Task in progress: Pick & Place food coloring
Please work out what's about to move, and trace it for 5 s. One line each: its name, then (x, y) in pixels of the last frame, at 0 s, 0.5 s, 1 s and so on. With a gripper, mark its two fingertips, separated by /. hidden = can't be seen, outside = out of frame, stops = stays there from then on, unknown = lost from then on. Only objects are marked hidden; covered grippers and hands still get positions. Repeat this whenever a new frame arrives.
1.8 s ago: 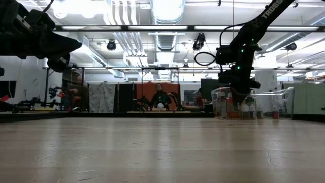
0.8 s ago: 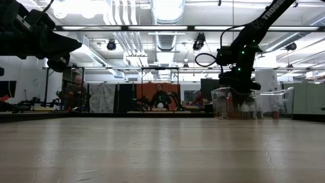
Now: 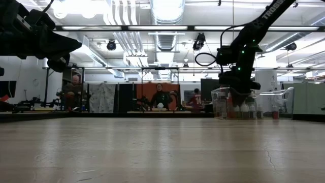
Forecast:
right gripper: (234, 107)/(239, 106) (230, 91)/(235, 90) (231, 70)/(235, 73) (234, 57)/(238, 60) (242, 44)/(245, 46) (261, 28)/(265, 33) (296, 12)/(300, 15) outside outside outside outside

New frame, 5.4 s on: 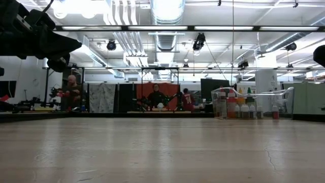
small dark food coloring bottle: hidden hidden hidden hidden hidden hidden (250, 51) (244, 53) (237, 55) (232, 60) (234, 70)
right gripper: outside outside outside outside outside outside (267, 51)/(272, 51) (242, 51)/(246, 52) (234, 54)/(238, 55) (230, 59)/(234, 60) (232, 69)/(235, 70)

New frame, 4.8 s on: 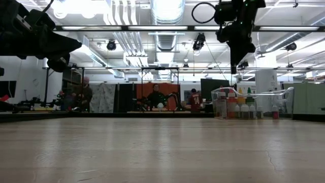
small dark food coloring bottle: (234, 67) (235, 77) (237, 83) (237, 93) (238, 97) (239, 100) (240, 103) (241, 111) stops
right gripper: (232, 66)/(235, 67) (232, 76)/(236, 77) (235, 82)/(238, 83) (235, 91)/(238, 92) (236, 95)/(239, 96) (236, 99)/(240, 100) (238, 102)/(241, 102) (239, 104)/(242, 104) (239, 105)/(242, 105) (238, 105)/(243, 105) (235, 96)/(241, 97)

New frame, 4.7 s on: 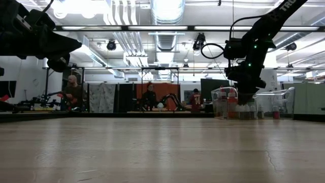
right gripper: (238, 105)/(244, 105) (234, 91)/(239, 92) (231, 76)/(235, 80) (236, 62)/(239, 66) (242, 52)/(244, 54) outside outside outside outside (322, 101)/(324, 102) (323, 106)/(324, 108)

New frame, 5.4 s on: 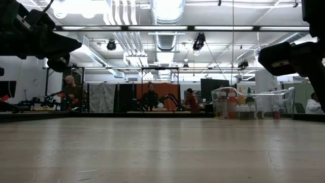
small dark food coloring bottle: hidden hidden hidden hidden hidden (252, 40) (245, 50) (238, 60) (236, 68) (235, 76) (235, 83)
right gripper: (324, 110)/(324, 113) outside outside outside outside (248, 39)/(253, 38) (242, 48)/(246, 48) (235, 58)/(238, 58) (233, 66)/(236, 66) (232, 74)/(235, 74) (233, 81)/(236, 82)

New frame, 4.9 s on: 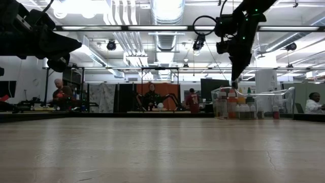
small dark food coloring bottle: (234, 82) (239, 87) (236, 92) (233, 98) (234, 102) (233, 105) (234, 107) stops
right gripper: (232, 80)/(235, 81) (237, 86)/(239, 86) (234, 90)/(237, 91) (231, 96)/(234, 97) (232, 101)/(235, 101) (231, 103)/(234, 104) (232, 105)/(235, 106) stops

